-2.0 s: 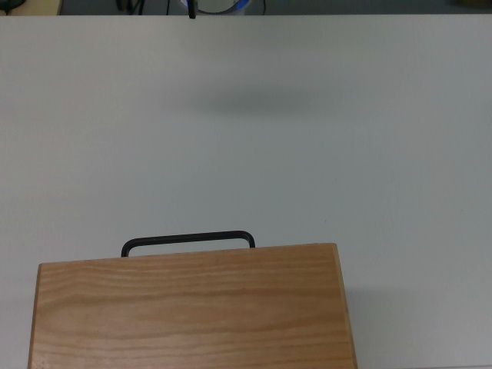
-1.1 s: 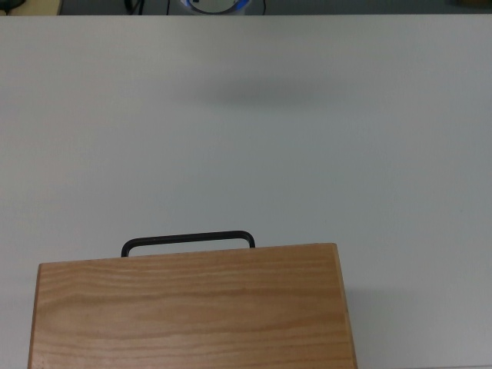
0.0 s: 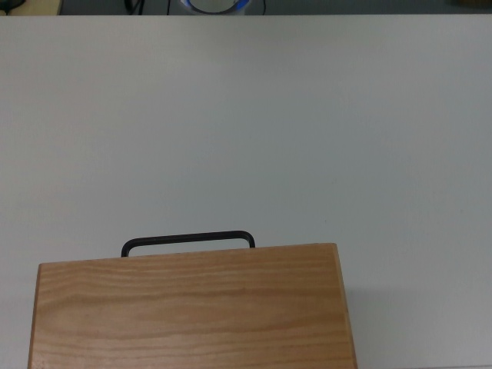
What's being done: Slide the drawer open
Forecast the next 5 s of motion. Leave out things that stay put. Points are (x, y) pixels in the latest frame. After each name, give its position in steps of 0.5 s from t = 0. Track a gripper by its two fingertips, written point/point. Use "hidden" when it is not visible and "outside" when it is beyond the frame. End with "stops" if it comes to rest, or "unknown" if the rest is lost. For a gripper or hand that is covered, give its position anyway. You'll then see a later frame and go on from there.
wooden drawer with black handle: (193, 347) (193, 347) (193, 347) (193, 347) (193, 347) (193, 347) (193, 347) (193, 337) (192, 316) (191, 276) (191, 270)
gripper: outside outside (213, 44)/(213, 54) (213, 136)/(211, 155) (201, 192)/(196, 217) (197, 212)/(194, 236) (195, 228)/(195, 244) (193, 236)/(193, 241) (192, 213)/(193, 219) (194, 166)/(195, 172) (194, 132)/(195, 138)

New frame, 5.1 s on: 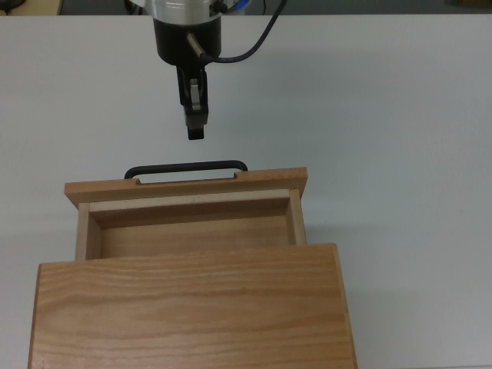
wooden drawer with black handle: (191, 268) (191, 268) (191, 270) (190, 256) (189, 229) (188, 194) (188, 184) stops
gripper: (192, 133)/(192, 137) (188, 138)/(191, 162) (186, 149)/(190, 179) (186, 164)/(188, 171) (186, 140)/(187, 146) (186, 99)/(188, 106) (182, 79)/(183, 86) (160, 53)/(162, 67) (133, 25)/(169, 53) (127, 19)/(190, 33) (137, 17)/(201, 23)

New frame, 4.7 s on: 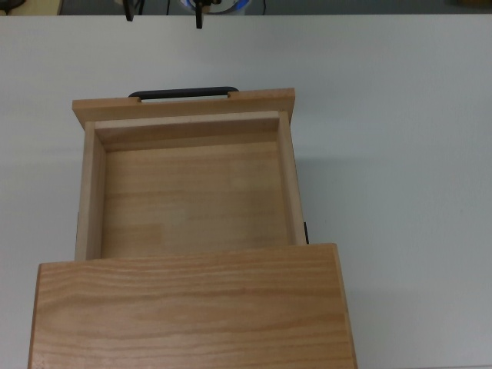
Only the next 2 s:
gripper: (130, 16)/(193, 25) (139, 17)/(203, 23) stops

